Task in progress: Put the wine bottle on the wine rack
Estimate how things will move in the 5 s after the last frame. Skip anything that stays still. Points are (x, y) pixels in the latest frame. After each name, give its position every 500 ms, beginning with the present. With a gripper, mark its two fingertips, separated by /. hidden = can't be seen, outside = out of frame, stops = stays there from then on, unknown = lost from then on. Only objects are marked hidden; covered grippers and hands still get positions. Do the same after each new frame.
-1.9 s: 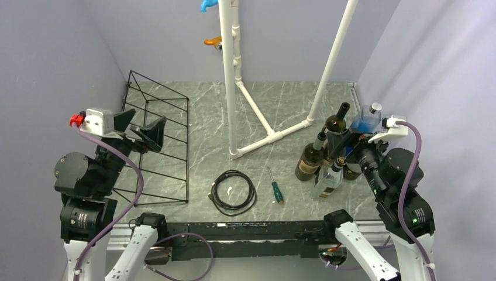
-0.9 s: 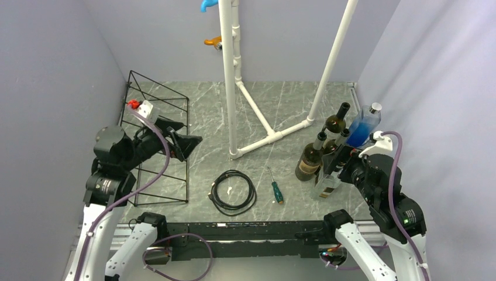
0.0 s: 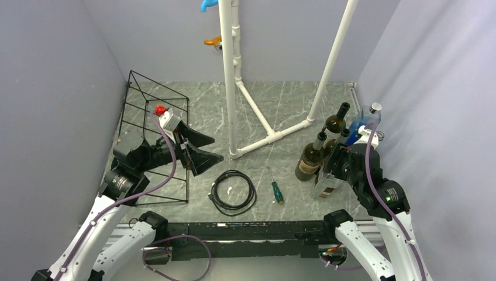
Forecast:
clear square glass bottle: (329, 180) (329, 180) (326, 183) (307, 182) (282, 180) (267, 181) (260, 182) (260, 181) (261, 180) (260, 179) (229, 175)
robot's left gripper: (214, 140)/(223, 156) (231, 151)/(237, 168) (244, 159)/(249, 176) (250, 157)/(256, 175) (246, 154)/(256, 171) (249, 159)/(261, 176) (253, 163)/(267, 181) (262, 163)/(279, 182) (263, 167)/(276, 182) (259, 168)/(272, 183) (232, 164)/(248, 176)
robot's right gripper: (326, 160)/(342, 165) (335, 160)/(344, 164) (335, 166)/(343, 168) (321, 162)/(329, 163) (298, 155)/(303, 154) (284, 152)/(288, 152) (279, 153)/(283, 153) (277, 154)/(281, 154) (276, 155)/(280, 155) (272, 153)/(284, 153) (283, 144)/(299, 144)

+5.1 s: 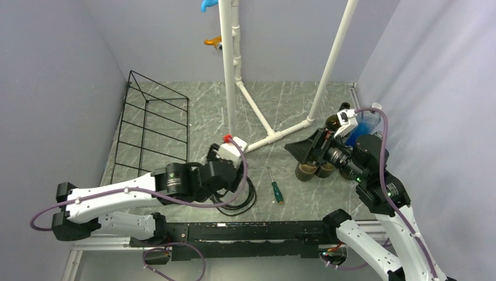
clear square glass bottle: (223, 175) (187, 149) (172, 123) (174, 100) (171, 90) (173, 91) (171, 91) (171, 91) (167, 92) stops
robot's left gripper: (223, 161)/(240, 172) (172, 146)/(191, 145) (154, 110)/(172, 103) (161, 98)/(175, 87) (160, 89)/(170, 77) (161, 92)/(170, 79) (159, 92)/(167, 79) (158, 93)/(166, 80) (155, 94)/(162, 81) (154, 95)/(164, 77) (151, 95)/(162, 76)

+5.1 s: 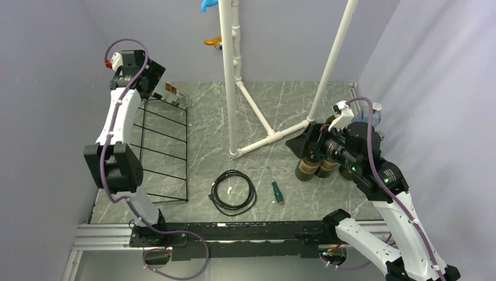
dark green wine bottle: (311, 159) (311, 159) (311, 159) (311, 159) (311, 159) (310, 159) (305, 163) (285, 172) (268, 183) stops
robot's left gripper: (150, 92)/(161, 72) (141, 93)/(160, 79) (170, 109)/(194, 118) (194, 119)/(213, 138) (193, 120)/(213, 137) (198, 120)/(217, 137) (201, 122)/(219, 139) (206, 124)/(223, 141) (238, 153)/(248, 167) (261, 162)/(276, 180) (266, 164)/(282, 183)
robot's right gripper: (288, 142)/(307, 141) (289, 145)/(309, 145) (302, 142)/(325, 146) (314, 140)/(337, 144) (313, 139)/(331, 140) (311, 139)/(322, 140) (312, 143)/(319, 143) (295, 148)/(302, 148) (282, 155)/(287, 155) stops

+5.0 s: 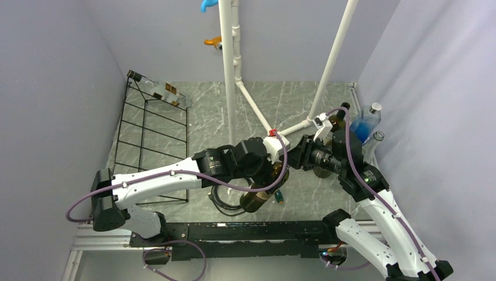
dark green wine bottle: (267, 185) (267, 185) (267, 185) (262, 182) (251, 178) (224, 166) (190, 148) (169, 129) (159, 111) (158, 108) (162, 104)
robot's left gripper: (266, 164)/(282, 183) (269, 166)/(285, 185) (272, 169)/(285, 185) (266, 167)/(279, 183) (254, 165)/(268, 179) (225, 154)/(242, 166) (183, 133)/(204, 139) (154, 111)/(178, 109) (139, 97)/(159, 88) (139, 102)/(153, 89) (145, 99)/(157, 86)
robot's right gripper: (280, 157)/(285, 156) (281, 157)/(285, 157) (281, 157)/(286, 156) (276, 153)/(290, 152) (282, 151)/(297, 148) (286, 149)/(303, 148) (287, 150)/(304, 149) (288, 152)/(305, 151) (290, 151)/(307, 151) (290, 150)/(308, 151) (287, 148)/(305, 151)

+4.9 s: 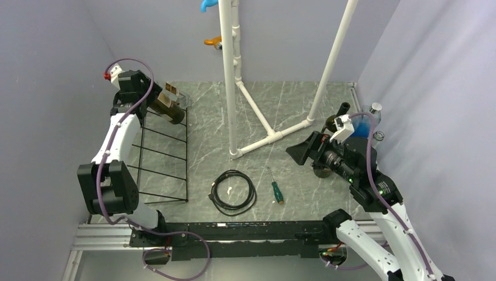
robot's left gripper: (144, 99)/(156, 86) (146, 95)/(157, 82) (148, 102)/(158, 89) (152, 108)/(163, 94) (150, 109)/(161, 92) (150, 112)/(161, 94) (152, 110)/(167, 92) (173, 116)/(195, 110) (206, 148)/(225, 155) (240, 158)/(253, 175) (244, 155)/(256, 173)
robot's right gripper: (287, 148)/(305, 151) (284, 146)/(303, 149) (281, 144)/(300, 147) (285, 137)/(303, 141) (291, 151)/(310, 148) (294, 155)/(313, 151) (298, 151)/(318, 152) (310, 136)/(334, 139) (334, 126)/(364, 132) (336, 133)/(363, 140) (332, 133)/(351, 138)

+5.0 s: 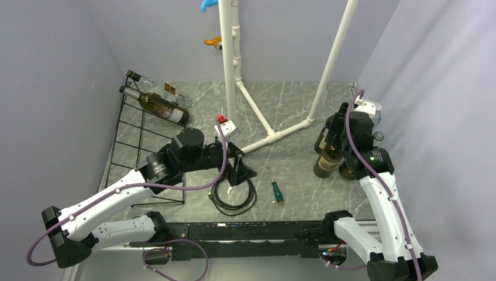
dark green wine bottle: (330, 157) (327, 156) (303, 161) (267, 164) (258, 172) (254, 178) (253, 178) (253, 178) (253, 177) (253, 172) (237, 164)
robot's left gripper: (244, 154)/(256, 173) (244, 152)/(255, 172) (247, 151)/(260, 168) (252, 149)/(267, 164) (258, 155)/(273, 169) (262, 157)/(276, 169) (262, 158)/(276, 171) (263, 160)/(275, 170) (257, 161)/(270, 172) (252, 161)/(265, 172) (232, 149)/(247, 159)
robot's right gripper: (332, 133)/(351, 138) (335, 137)/(342, 139) (314, 141)/(320, 142) (287, 137)/(290, 138) (276, 145)/(279, 145) (271, 149)/(274, 149) (271, 147)/(274, 147) (270, 147)/(274, 147) (267, 144)/(274, 144) (270, 138)/(279, 138) (280, 133)/(291, 134)

